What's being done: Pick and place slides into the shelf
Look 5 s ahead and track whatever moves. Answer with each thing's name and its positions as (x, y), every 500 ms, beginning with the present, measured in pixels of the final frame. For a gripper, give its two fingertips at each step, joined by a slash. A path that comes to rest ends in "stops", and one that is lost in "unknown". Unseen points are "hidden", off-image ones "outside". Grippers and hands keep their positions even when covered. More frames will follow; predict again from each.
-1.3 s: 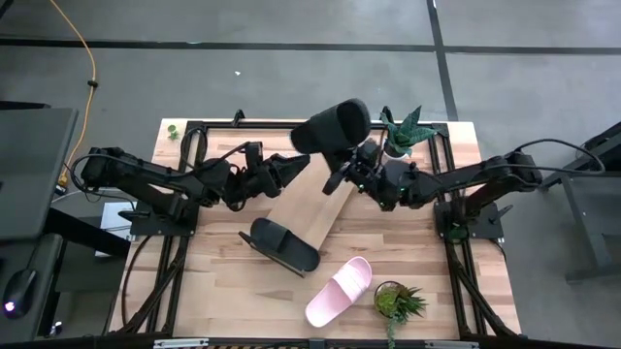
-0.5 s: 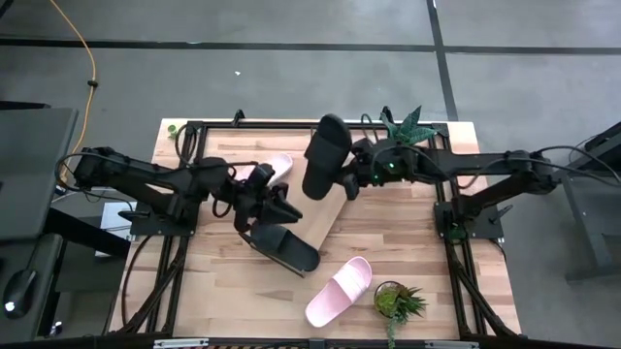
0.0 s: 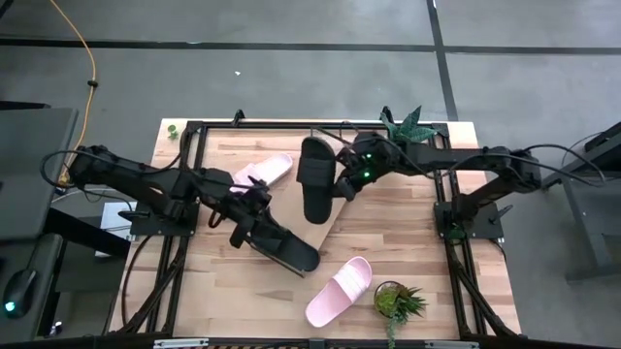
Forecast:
black slide sandal: (316, 179) (312, 189) (308, 199) (305, 209) (305, 214) (307, 214) (309, 218) (310, 217) (310, 215) (306, 215) (300, 215)
robot's left gripper: (286, 237)/(285, 237) (279, 242)/(279, 243) (268, 255)/(267, 256) (262, 261)/(262, 262) stops
robot's right gripper: (324, 196)/(325, 194) (317, 206)/(318, 204) (316, 213)/(317, 212) (319, 219)/(320, 217) (319, 223)/(320, 220) (320, 223)/(321, 220) (320, 224)/(322, 217) (317, 221)/(320, 214) (314, 215)/(317, 208) (312, 213)/(314, 209) (304, 212)/(306, 209)

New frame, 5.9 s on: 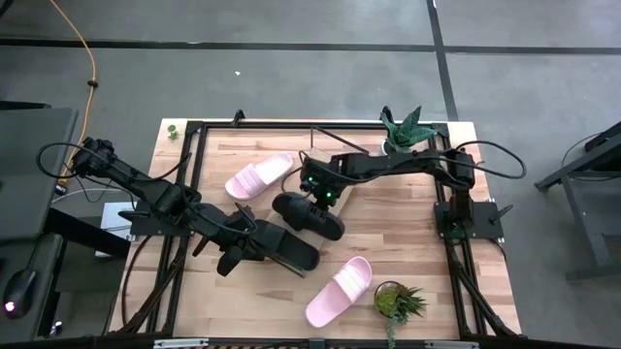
robot's left gripper: (263, 258)/(263, 259) (263, 259)/(263, 260) (263, 259)/(263, 260) (263, 259)/(263, 260) (259, 264)/(259, 264) (244, 256)/(244, 257) (231, 236)/(231, 236) (227, 229)/(226, 230) stops
robot's right gripper: (311, 216)/(315, 210) (309, 216)/(312, 209) (313, 209)/(316, 202) (315, 201)/(318, 193) (311, 211)/(314, 203) (313, 206)/(318, 197) (321, 205)/(326, 198) (308, 216)/(314, 211) (304, 209)/(310, 206) (306, 205)/(312, 204) (306, 200)/(312, 200)

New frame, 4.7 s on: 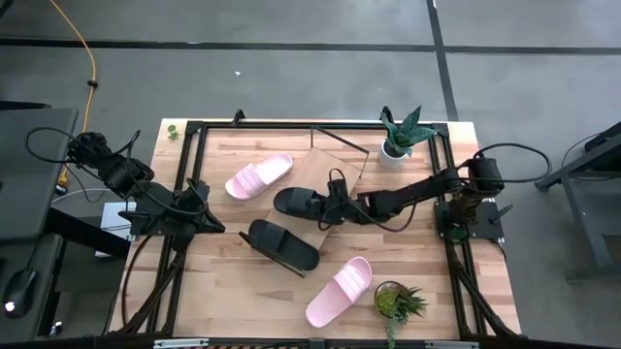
black slide sandal: (310, 207) (310, 206) (310, 206) (309, 205) (303, 206) (296, 215) (296, 217) (296, 220) (297, 221) stops
robot's right gripper: (306, 202)/(312, 202) (301, 203)/(307, 203) (301, 201)/(304, 202) (304, 204)/(304, 204) (296, 200)/(296, 200) (290, 210)/(290, 210) (294, 214)/(294, 214) (290, 218)/(290, 218) (288, 217)/(291, 219) (290, 217)/(295, 221) (295, 220)/(300, 224)

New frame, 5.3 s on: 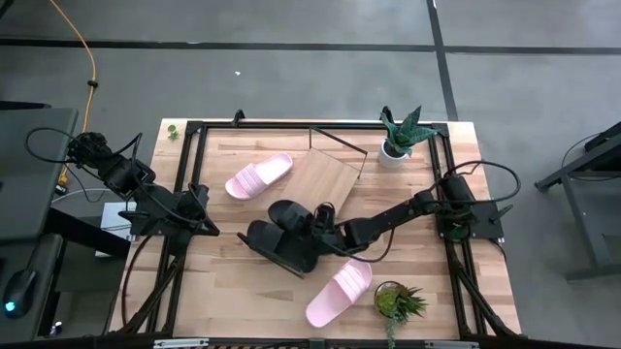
robot's right gripper: (289, 220)/(294, 224) (286, 219)/(291, 222) (284, 218)/(290, 221) (286, 218)/(292, 221) (290, 220)/(296, 223) (289, 219)/(294, 222) (288, 216)/(294, 220) (289, 218)/(296, 220) (301, 220)/(310, 219) (333, 227)/(342, 223) (346, 260)/(355, 256)

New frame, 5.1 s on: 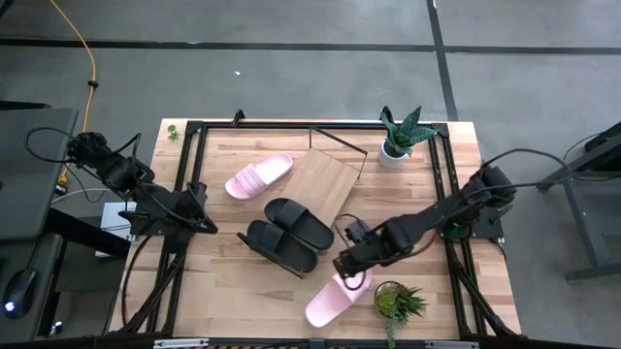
pink slide sandal: (340, 291) (340, 291) (340, 291) (340, 291) (338, 292) (340, 289) (345, 282) (350, 271) (354, 241) (343, 204) (329, 194)
robot's left gripper: (217, 231)/(217, 232) (221, 223)/(221, 224) stops
robot's right gripper: (349, 262)/(357, 258) (357, 271)/(363, 268) (360, 274)/(365, 271) (358, 273)/(363, 269) (350, 283)/(354, 279) (349, 282)/(351, 280) (350, 281)/(350, 281) (365, 268)/(365, 268) (372, 236)/(372, 236) (358, 204)/(358, 204) (341, 192)/(341, 192)

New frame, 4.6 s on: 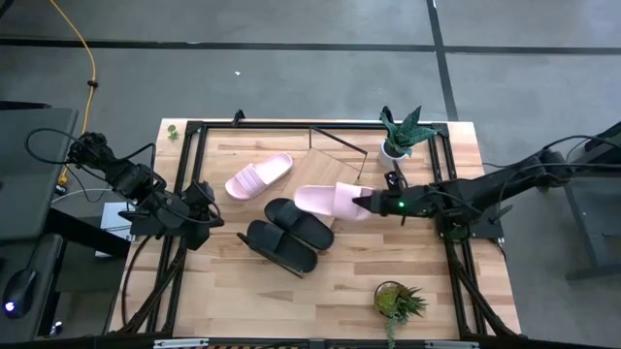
pink slide sandal: (338, 201) (327, 193) (319, 194) (314, 196) stops
robot's right gripper: (353, 200)/(353, 200) (339, 194)/(339, 194) (330, 196)/(330, 196) (325, 202)/(325, 202) (325, 205)/(325, 205) (326, 207)/(326, 207) (328, 209)/(328, 209) (328, 208)/(328, 208) (325, 209)/(328, 209) (325, 204)/(329, 206) (327, 202)/(330, 204)

